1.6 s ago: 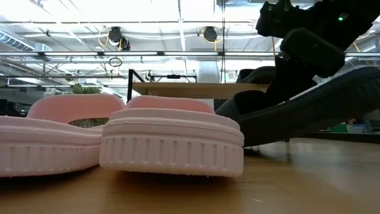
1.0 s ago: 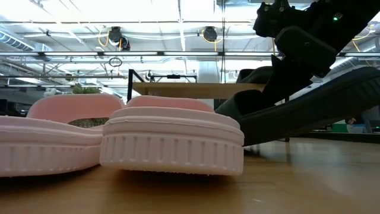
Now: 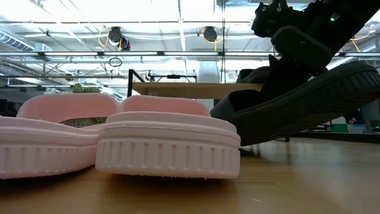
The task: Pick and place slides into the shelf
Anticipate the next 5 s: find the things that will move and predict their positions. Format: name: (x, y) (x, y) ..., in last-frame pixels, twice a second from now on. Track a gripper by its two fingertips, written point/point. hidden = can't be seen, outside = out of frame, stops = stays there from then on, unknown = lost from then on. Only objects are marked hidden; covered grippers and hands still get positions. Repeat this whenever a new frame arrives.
black slide sandal: (299, 106) (279, 71) (259, 37) (231, 20) (222, 25) (217, 39) (218, 46) (218, 51) (218, 57) (223, 62) (224, 68)
robot's right gripper: (256, 105)/(256, 105) (261, 93)/(261, 93) (251, 48)/(251, 48) (229, 16)/(229, 16) (228, 20)/(228, 20) (225, 34)/(225, 34) (226, 39)/(226, 39) (226, 45)/(226, 45) (228, 51)/(228, 51) (233, 55)/(233, 55) (234, 60)/(234, 60)

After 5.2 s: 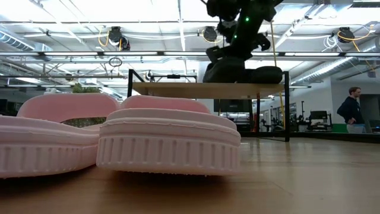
robot's right gripper: (232, 66)/(233, 66) (234, 68)/(234, 68) (235, 69)/(235, 69) (238, 74)/(238, 74) (235, 75)/(236, 75) (232, 77)/(235, 76) (230, 77)/(234, 75) (231, 69)/(236, 67) (231, 68)/(236, 67) (229, 71)/(233, 70) (228, 71)/(233, 71)

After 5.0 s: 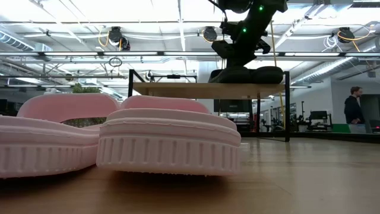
robot's left gripper: outside outside outside outside outside outside outside outside outside (82, 9)/(83, 6) (102, 29)/(103, 27)
robot's right gripper: (228, 71)/(233, 71) (227, 65)/(234, 65) (220, 33)/(226, 38) outside outside outside outside outside outside outside outside

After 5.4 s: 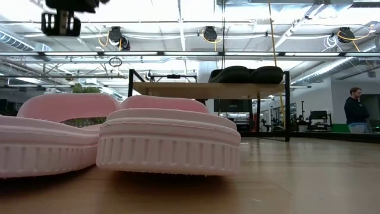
robot's left gripper: (93, 13)/(94, 9) (92, 36)/(92, 32) (98, 34)/(97, 29) (110, 34)/(110, 30) (150, 19)/(150, 15) (149, 33)/(150, 6) (100, 57)/(100, 21) (86, 72)/(85, 34) (91, 105)/(90, 74) (100, 110)/(100, 82) (90, 119)/(90, 92)

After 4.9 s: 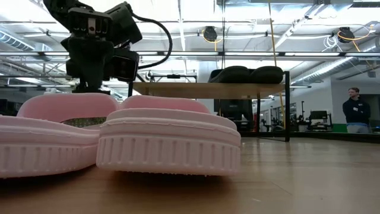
pink slide sandal: (50, 137) (51, 141) (44, 137) (89, 19) (129, 2) (161, 28) (174, 40) (177, 26) (173, 9) hidden hidden
pink slide sandal: (169, 137) (201, 137) (208, 139) stops
robot's left gripper: (94, 115)/(94, 88) (85, 108)/(83, 67) (63, 86)/(63, 84) outside outside (157, 23)/(157, 23) (165, 29)/(165, 29) (168, 13)/(168, 13) outside outside outside

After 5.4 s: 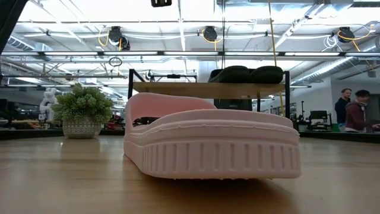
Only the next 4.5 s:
pink slide sandal: hidden hidden hidden hidden hidden hidden hidden (181, 11) (165, 16) (158, 25)
robot's left gripper: outside outside outside outside outside outside outside (139, 30)/(142, 23) (113, 16)/(118, 14) (113, 17)/(119, 14)
robot's right gripper: outside outside outside outside outside outside outside (196, 1)/(196, 1) (179, 10)/(179, 10) (176, 23)/(176, 23)

